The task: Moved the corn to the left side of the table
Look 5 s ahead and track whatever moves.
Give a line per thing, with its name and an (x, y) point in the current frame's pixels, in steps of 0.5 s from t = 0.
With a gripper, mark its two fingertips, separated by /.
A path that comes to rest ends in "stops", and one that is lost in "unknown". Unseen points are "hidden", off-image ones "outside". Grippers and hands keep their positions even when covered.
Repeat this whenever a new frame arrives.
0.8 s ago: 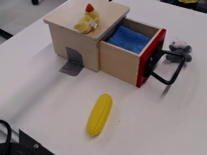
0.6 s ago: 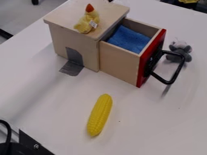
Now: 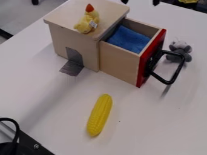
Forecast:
yellow toy corn: (100, 115) (100, 115) (100, 115) (100, 115) (98, 113) (95, 111) (93, 108) (74, 99) (55, 94) (50, 91) (53, 91)
black robot gripper: (125, 4)/(155, 6) (125, 25)/(159, 30) (110, 60)/(142, 68) (95, 95)/(126, 105) (90, 105)/(116, 115) (86, 108)/(108, 117) (82, 112)/(101, 119) (64, 103)/(82, 109) (44, 99)/(63, 103) (37, 97)/(57, 100) (35, 95)/(57, 97)

